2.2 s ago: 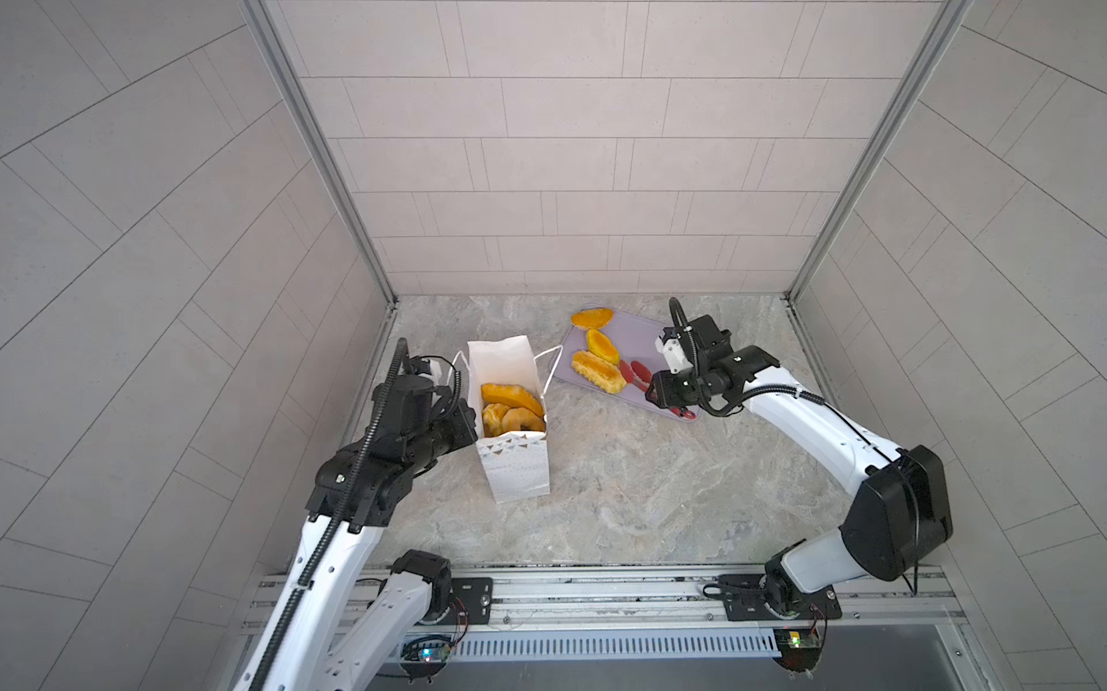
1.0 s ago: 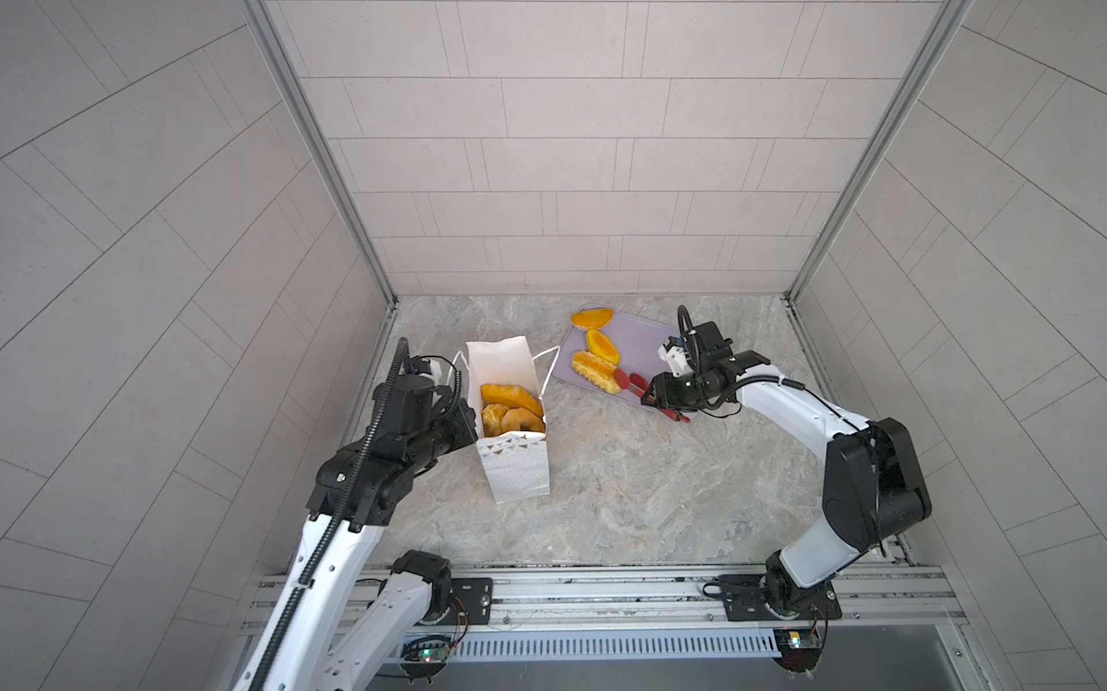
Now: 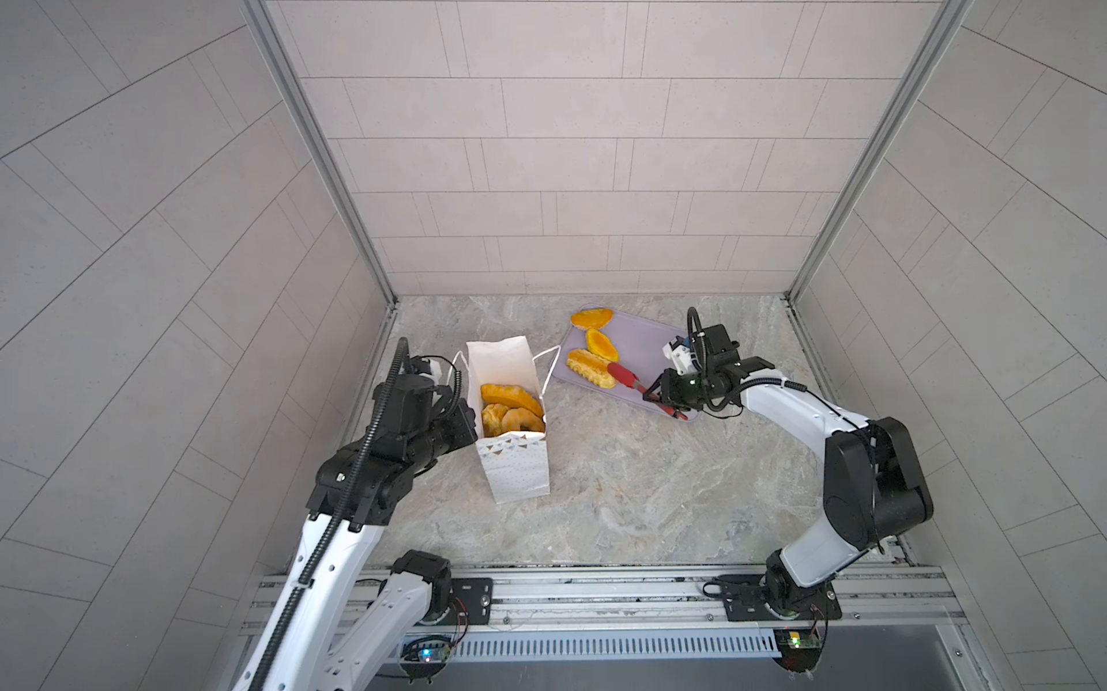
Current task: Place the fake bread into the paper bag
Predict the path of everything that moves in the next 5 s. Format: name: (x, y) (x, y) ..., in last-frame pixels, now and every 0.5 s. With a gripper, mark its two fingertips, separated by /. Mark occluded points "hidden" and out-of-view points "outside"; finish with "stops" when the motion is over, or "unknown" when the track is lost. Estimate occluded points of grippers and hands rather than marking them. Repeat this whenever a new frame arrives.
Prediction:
ridged bread loaf: (590, 368) (597, 359) (606, 340) (614, 316) (610, 279) (563, 301) (532, 339) (529, 362) (513, 395) (511, 416) (512, 420)
red tongs: (645, 390) (655, 382) (666, 368) (677, 351) (683, 328) (656, 342) (628, 370) (614, 381) (609, 380) (610, 371) (649, 341)
right gripper: (643, 396)/(650, 387) (654, 388)/(660, 380) (663, 375)/(670, 365) (674, 360)/(682, 349) (680, 336)/(690, 327) (652, 353)/(664, 344) (625, 382)/(639, 371) (608, 395)/(625, 380) (599, 396)/(621, 378) (600, 387)/(624, 368) (636, 352)/(656, 339)

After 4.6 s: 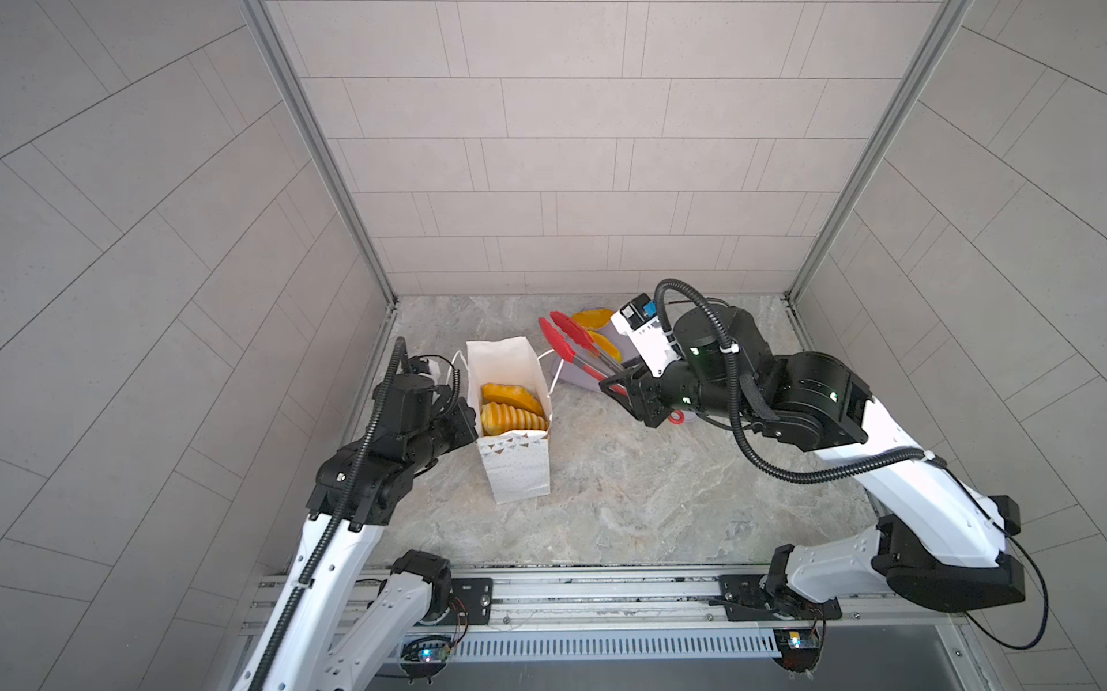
yellow oval bread: (602, 347) (602, 347) (602, 347) (602, 347) (602, 347) (602, 347) (600, 347) (598, 346) (601, 337) (612, 321) (626, 293)
red tongs: (611, 370) (659, 333) (668, 359) (650, 368) (643, 368) (640, 368) (637, 371) (633, 373) (640, 368) (656, 357) (676, 338)
right gripper: (600, 385)/(624, 366) (645, 344)/(664, 332) (656, 365)/(669, 352) (642, 371)/(654, 359) (634, 370)/(646, 359) (630, 371)/(642, 361) (628, 375)/(638, 365) (627, 376)/(636, 368) (635, 372)/(644, 364) (650, 362)/(661, 354) (671, 345)/(681, 337)

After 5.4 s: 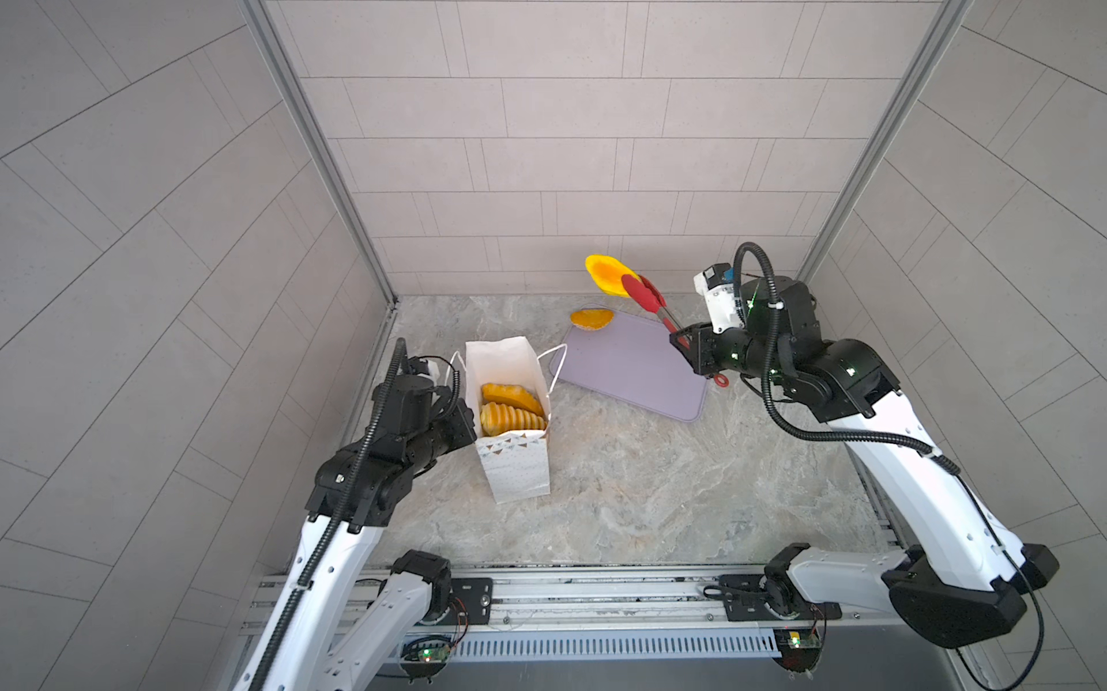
yellow oval bread: (614, 276) (585, 277) (550, 297) (517, 341) (515, 363) (517, 397) (506, 393) stops
red tongs: (675, 330) (658, 332) (630, 345) (593, 370) (586, 388) (581, 392) (597, 372) (628, 345) (654, 320) (638, 325) (626, 328)
right gripper: (669, 337)/(681, 328) (655, 342)/(671, 332) (631, 357)/(647, 345) (598, 383)/(611, 369) (585, 399)/(598, 384) (576, 408)/(595, 385) (590, 386)/(611, 365) (618, 354)/(637, 338) (644, 323)/(660, 313) (629, 325)/(643, 314) (619, 326)/(632, 316)

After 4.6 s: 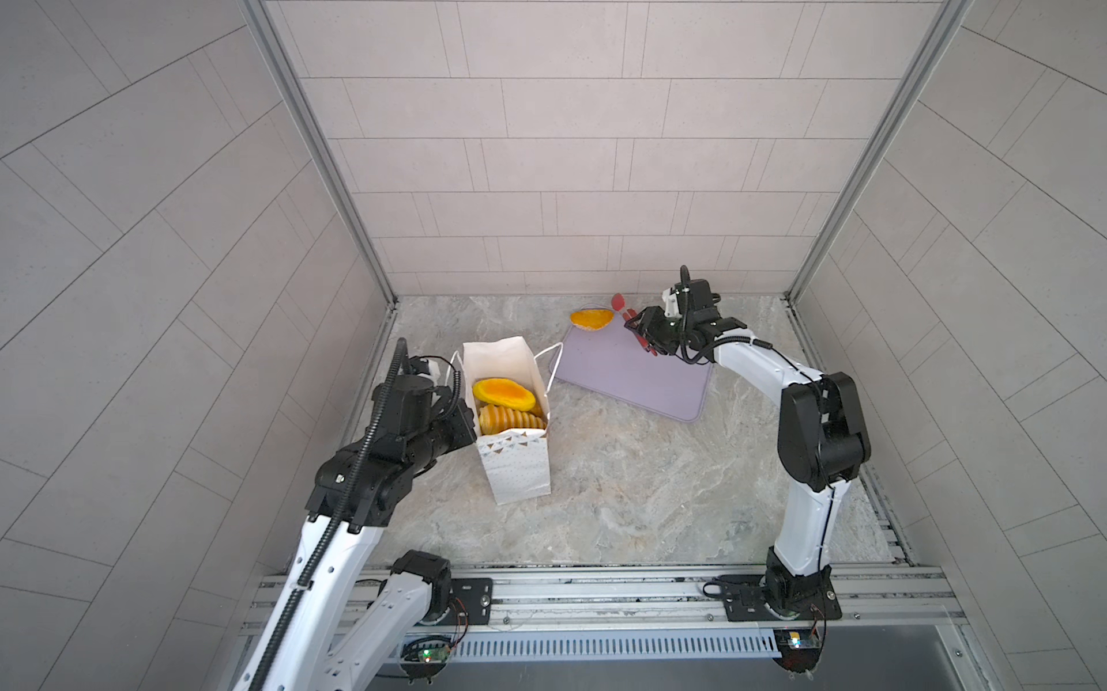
orange bread roll: (592, 318) (592, 318) (592, 318) (588, 316) (598, 311) (611, 304) (626, 295) (586, 290) (536, 331) (522, 360) (521, 379)
red tongs: (635, 326) (624, 328) (619, 330) (617, 330) (632, 327) (650, 322) (671, 316) (643, 316) (596, 349) (571, 371) (578, 370)
right gripper: (626, 325)/(640, 314) (617, 326)/(630, 316) (611, 326)/(623, 318) (611, 332)/(619, 323) (626, 332)/(635, 323) (645, 329)/(654, 320) (668, 323)/(678, 314) (642, 326)/(656, 316) (598, 361)/(612, 349) (574, 387)/(589, 371) (576, 386)/(594, 368)

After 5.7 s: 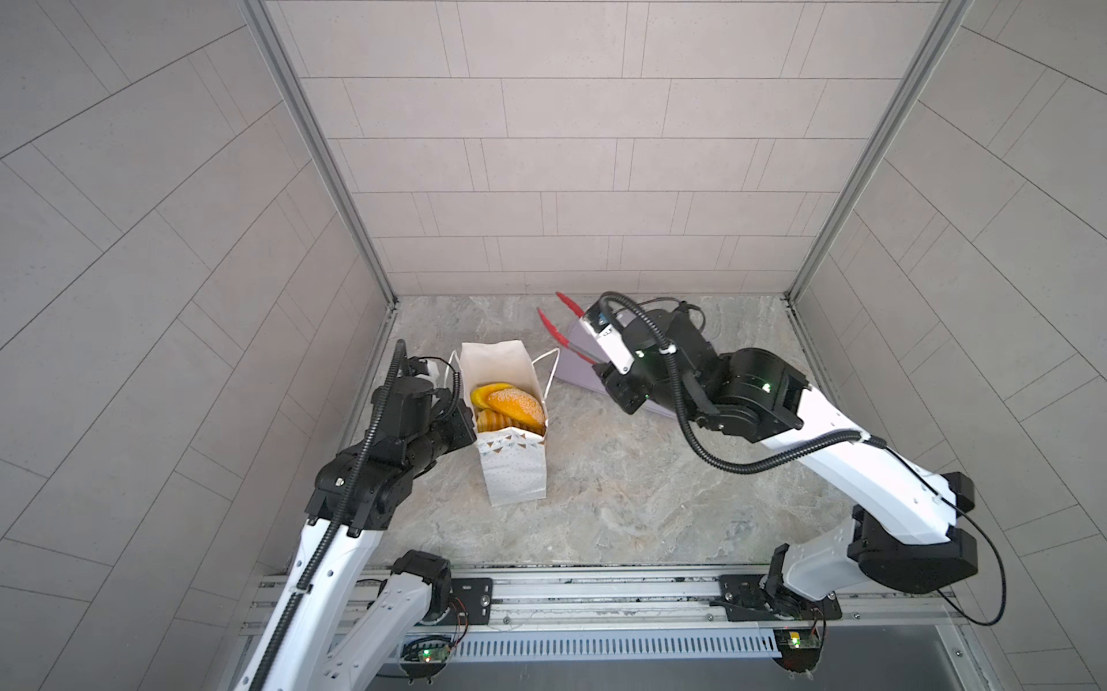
red tongs: (602, 354) (722, 359) (748, 396) (749, 416) (747, 428) stops
left gripper: (470, 411)/(476, 415) (466, 405)/(480, 407) (448, 397)/(465, 400) (419, 367)/(440, 384) (393, 340)/(419, 370) (389, 343)/(418, 370) (381, 349)/(410, 372) (381, 393)/(434, 395) (393, 415)/(460, 408) (405, 409)/(469, 403) (406, 409)/(470, 403)
right gripper: (593, 368)/(616, 351) (708, 365)/(733, 357) (733, 398)/(756, 393) (735, 419)/(757, 415) (733, 431)/(757, 428) (731, 422)/(757, 418) (757, 387)/(781, 369) (742, 393)/(797, 389) (722, 403)/(797, 411) (714, 403)/(788, 411) (713, 403)/(787, 411)

